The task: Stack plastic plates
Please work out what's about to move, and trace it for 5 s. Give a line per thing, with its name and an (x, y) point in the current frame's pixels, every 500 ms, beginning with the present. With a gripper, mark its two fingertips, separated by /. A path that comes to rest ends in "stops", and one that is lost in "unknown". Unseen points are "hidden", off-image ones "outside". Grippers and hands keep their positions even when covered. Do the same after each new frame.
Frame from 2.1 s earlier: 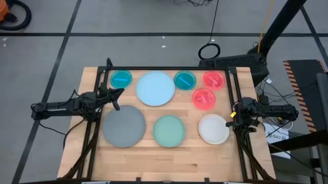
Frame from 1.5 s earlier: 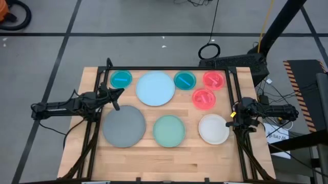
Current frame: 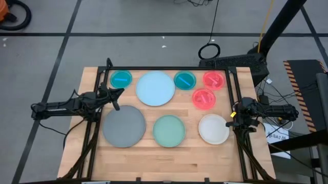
robot's left gripper: (124, 89)/(125, 90) (124, 89)/(125, 90) (124, 89)/(125, 90) (132, 91)/(132, 92) (137, 89)/(137, 89) (137, 86)/(137, 87) (135, 88)/(135, 88) (134, 90)/(135, 91) (133, 88)/(134, 89) (133, 88)/(133, 89) (127, 92)/(128, 93)
robot's right gripper: (242, 145)/(241, 145) (242, 145)/(241, 145) (242, 144)/(242, 144) (208, 116)/(207, 116) (201, 105)/(200, 105) (189, 98)/(189, 98) (175, 99)/(175, 98) (160, 98)/(160, 97) (154, 99)/(154, 99) (146, 106)/(146, 106) (148, 113)/(148, 113)

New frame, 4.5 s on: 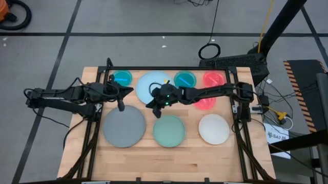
robot's left gripper: (133, 88)/(133, 89) (127, 92)/(128, 93) (127, 99)/(127, 100) (126, 99)/(126, 100) (125, 99)/(125, 100) (122, 96)/(122, 97) stops
robot's right gripper: (146, 106)/(146, 106) (148, 113)/(148, 113) (138, 118)/(138, 118) (142, 113)/(142, 113) (141, 114)/(141, 114) (139, 118)/(139, 117) (136, 117)/(137, 115) (138, 113)/(139, 112) (138, 113)/(142, 110) (140, 117)/(143, 114) (138, 118)/(141, 115)

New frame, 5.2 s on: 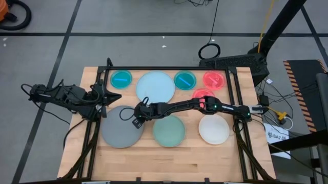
large grey plate: (122, 127) (121, 133) (126, 132) (143, 114) (158, 98) (157, 83) (156, 86) stops
robot's left gripper: (122, 96)/(122, 97) (122, 96)/(122, 97) (122, 95)/(122, 96) (122, 95)/(122, 96) (124, 95)/(124, 96) (126, 87)/(126, 88) (126, 84)/(127, 85) (128, 84)/(129, 85) (134, 85)/(134, 85) (134, 80)/(135, 81) (133, 76)/(133, 77)
robot's right gripper: (138, 118)/(140, 115) (137, 117)/(137, 117) (135, 112)/(136, 112) (151, 92)/(151, 92) (164, 77)/(164, 77) (167, 67)/(167, 67) (166, 71)/(167, 70) (166, 69)/(168, 67) (171, 79)/(173, 75) (185, 86)/(188, 83) (186, 94)/(189, 91)

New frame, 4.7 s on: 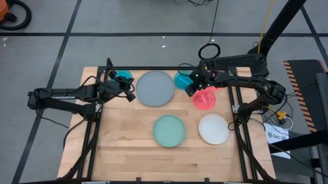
mint green plate: (169, 131) (169, 131) (169, 131) (169, 131) (169, 131) (169, 131) (169, 131) (168, 132) (166, 124) (163, 109) (156, 91)
robot's right gripper: (186, 88)/(189, 86) (183, 97)/(186, 94) (178, 109)/(180, 106) (197, 130)/(200, 128) (186, 127)/(189, 124) (173, 117)/(174, 113) (171, 118)/(172, 113) (169, 119)/(169, 117) (167, 114)/(167, 114) (166, 92)/(166, 92) (158, 74)/(158, 74)

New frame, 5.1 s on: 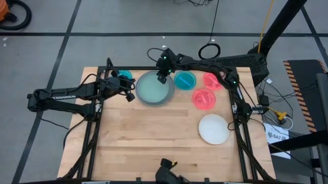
white plate: (214, 129) (214, 129) (214, 129) (214, 129) (214, 129) (214, 129) (214, 128) (208, 120) (186, 96) (169, 82) (158, 77)
robot's left gripper: (135, 79)/(136, 80) (134, 77)/(134, 78) (135, 74)/(135, 75) (134, 77)/(134, 78) (139, 91)/(139, 92) (140, 90)/(140, 91) (140, 90)/(140, 91) (140, 90)/(140, 91) (139, 85)/(140, 86) (135, 76)/(136, 77) (132, 69)/(133, 70)
robot's right gripper: (157, 74)/(157, 74) (158, 74)/(158, 73) (161, 75)/(163, 72) (173, 111)/(175, 107) (190, 133)/(193, 129) (199, 136)/(203, 134) (199, 133)/(201, 132) (201, 132)/(202, 132) (189, 115)/(189, 115) (170, 91)/(170, 91) (163, 89)/(163, 89)

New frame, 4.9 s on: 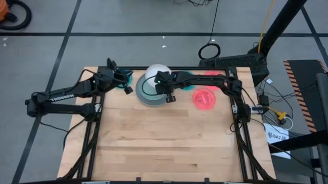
white plate: (158, 77) (158, 77) (155, 81) (153, 85) stops
robot's left gripper: (133, 71)/(134, 72) (130, 64)/(130, 65) (128, 66)/(129, 67) (129, 67)/(129, 68) (130, 70)/(131, 71) (129, 73)/(130, 73) (129, 72)/(130, 73) stops
robot's right gripper: (163, 89)/(163, 89) (164, 87)/(164, 87) (161, 90)/(161, 90) (162, 92)/(161, 88) (173, 96)/(173, 93) (190, 103)/(192, 99) (196, 105)/(199, 102) (193, 104)/(196, 101) (192, 104)/(194, 103) (193, 103)/(193, 103) (188, 96)/(188, 96)

